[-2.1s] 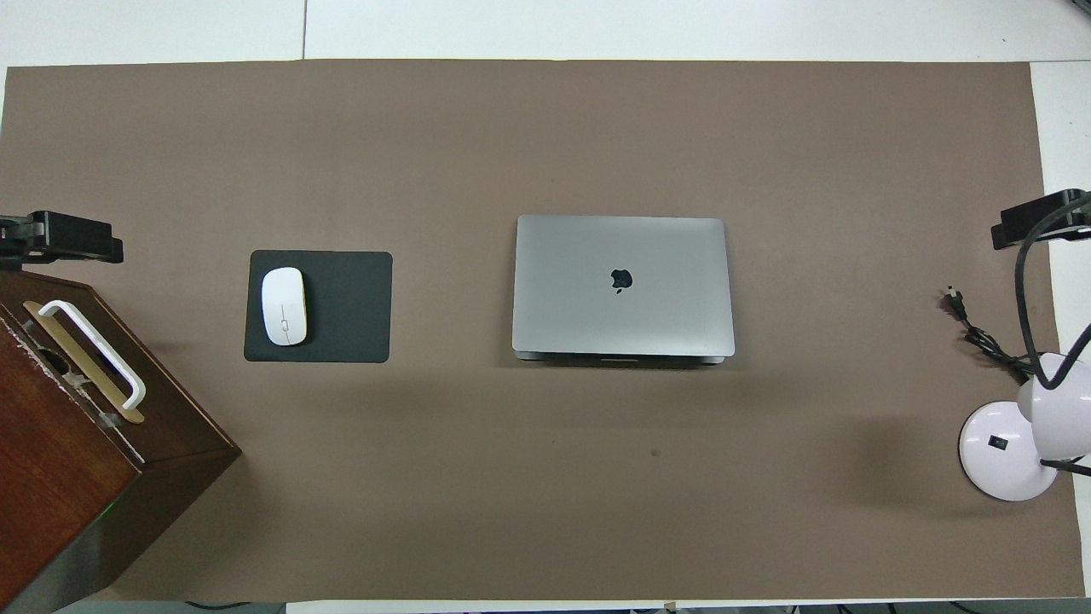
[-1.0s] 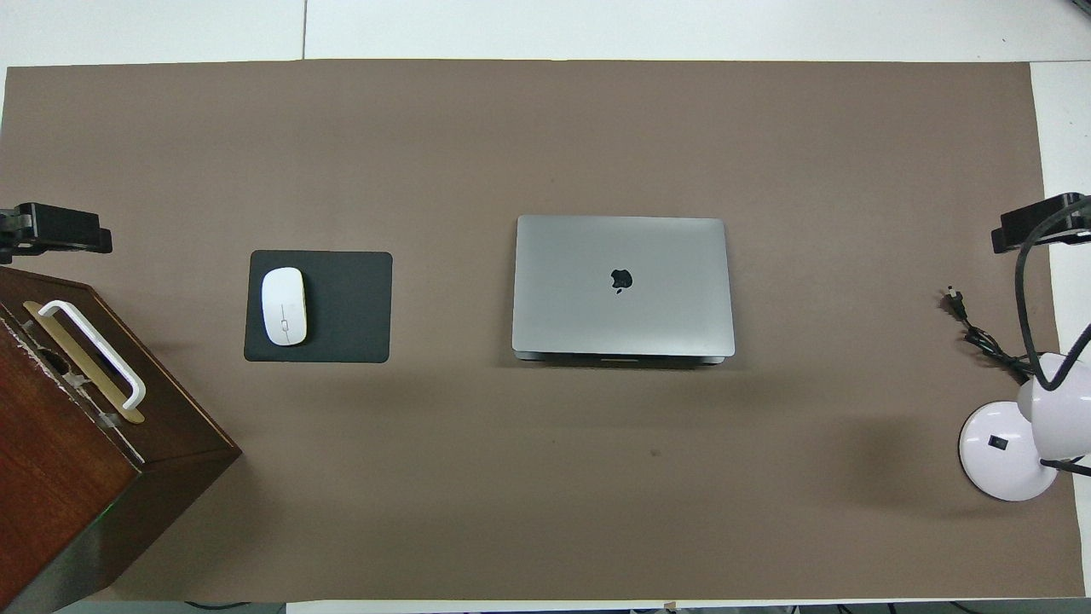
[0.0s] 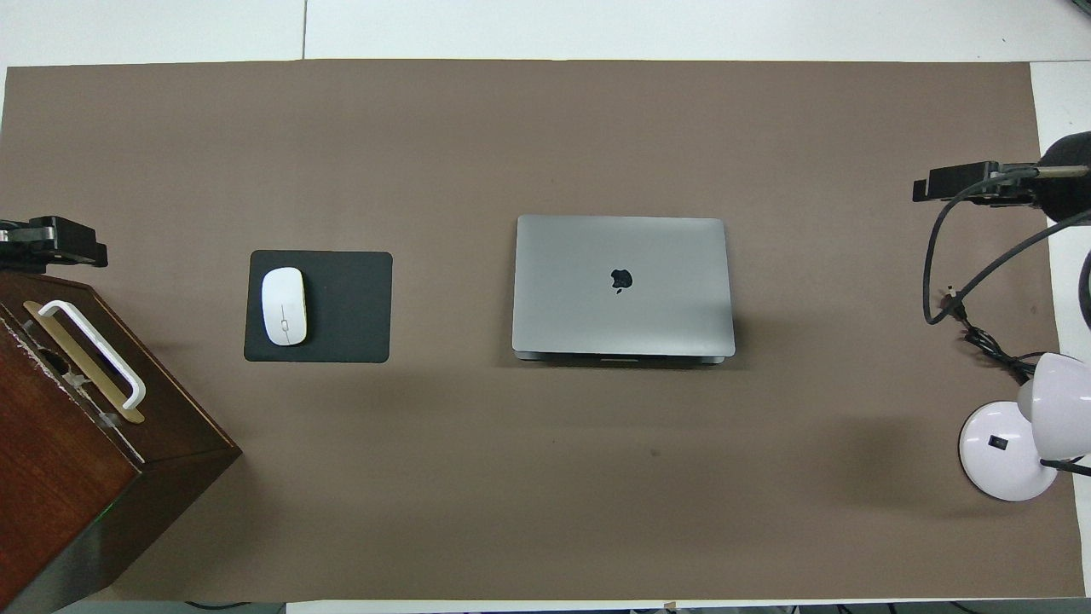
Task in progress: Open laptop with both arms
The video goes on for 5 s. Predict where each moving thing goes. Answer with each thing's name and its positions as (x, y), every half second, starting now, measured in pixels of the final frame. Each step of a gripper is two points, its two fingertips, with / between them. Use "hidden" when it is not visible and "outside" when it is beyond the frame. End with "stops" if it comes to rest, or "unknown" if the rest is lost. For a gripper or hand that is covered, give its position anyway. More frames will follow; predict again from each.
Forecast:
robot's left gripper: (97, 255)/(37, 262) (128, 281)/(127, 281) (270, 312)/(270, 312) (362, 361)/(361, 361) (446, 377)/(445, 377) (491, 383)/(491, 383) (511, 371)/(510, 370) (522, 358)/(521, 358) (529, 346)/(528, 346) stops
robot's right gripper: (990, 194)/(917, 189) (894, 226)/(844, 199) (792, 278)/(757, 237) (738, 323)/(714, 269) (704, 350)/(684, 295) (680, 363)/(663, 310) (669, 368)/(651, 317) (668, 370)/(649, 320) (664, 364)/(645, 314) (663, 357)/(643, 307) (666, 351)/(646, 301)

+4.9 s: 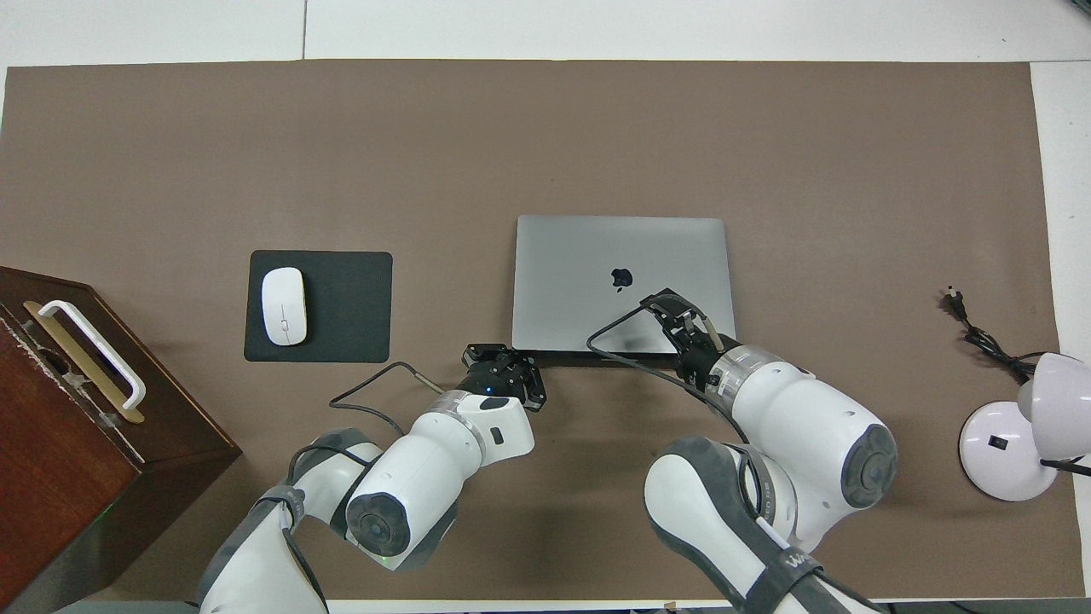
silver laptop: (624, 288) (624, 288) (625, 288) (626, 287) (626, 276) (627, 258) stops
robot's left gripper: (530, 344)/(530, 344) (530, 344)/(530, 344) (530, 344)/(530, 343) (531, 341)/(530, 340) (531, 340)/(530, 340) (531, 340)/(530, 340) (531, 340)/(530, 340) (512, 321)/(512, 321) (485, 296)/(485, 296) (418, 302)/(418, 302) (316, 295)/(257, 284)
robot's right gripper: (666, 351)/(646, 301) (664, 347)/(644, 297) (659, 324)/(641, 273) (663, 255)/(643, 202) (687, 208)/(659, 158) (697, 170)/(665, 121) (663, 202)/(633, 146) (702, 189)/(660, 135) (827, 196)/(764, 170) (977, 240)/(888, 231) (1086, 224)/(983, 217)

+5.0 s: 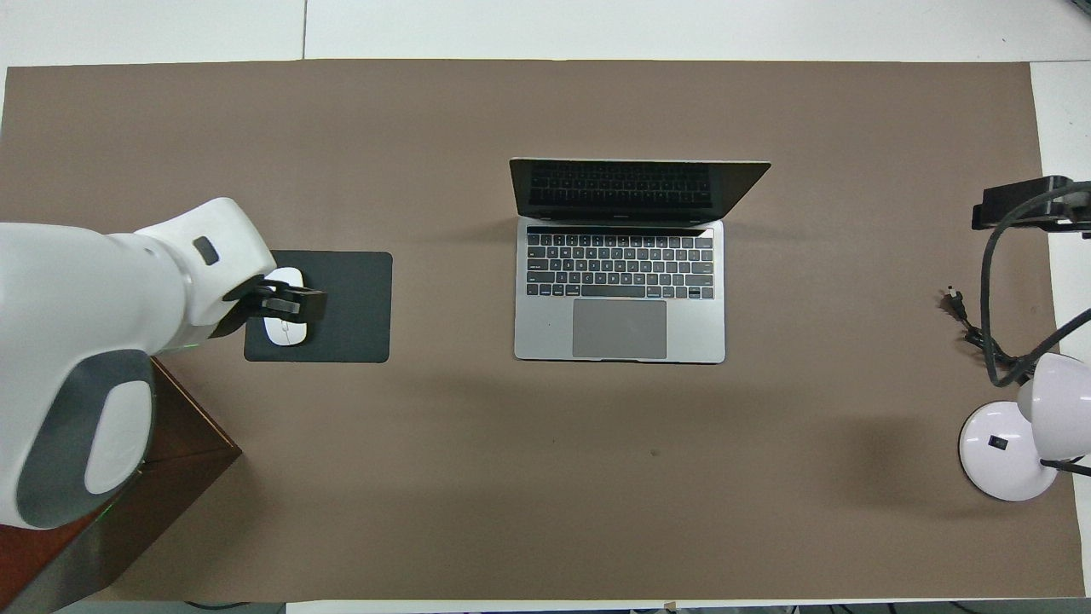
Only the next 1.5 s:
robot's left gripper: (311, 295)/(248, 284) (184, 296)/(97, 297) (110, 287)/(18, 295) (103, 259)/(6, 266)
robot's right gripper: (1086, 223)/(982, 216) (1071, 217)/(969, 215) (1060, 217)/(960, 221) (1050, 222)/(951, 227)

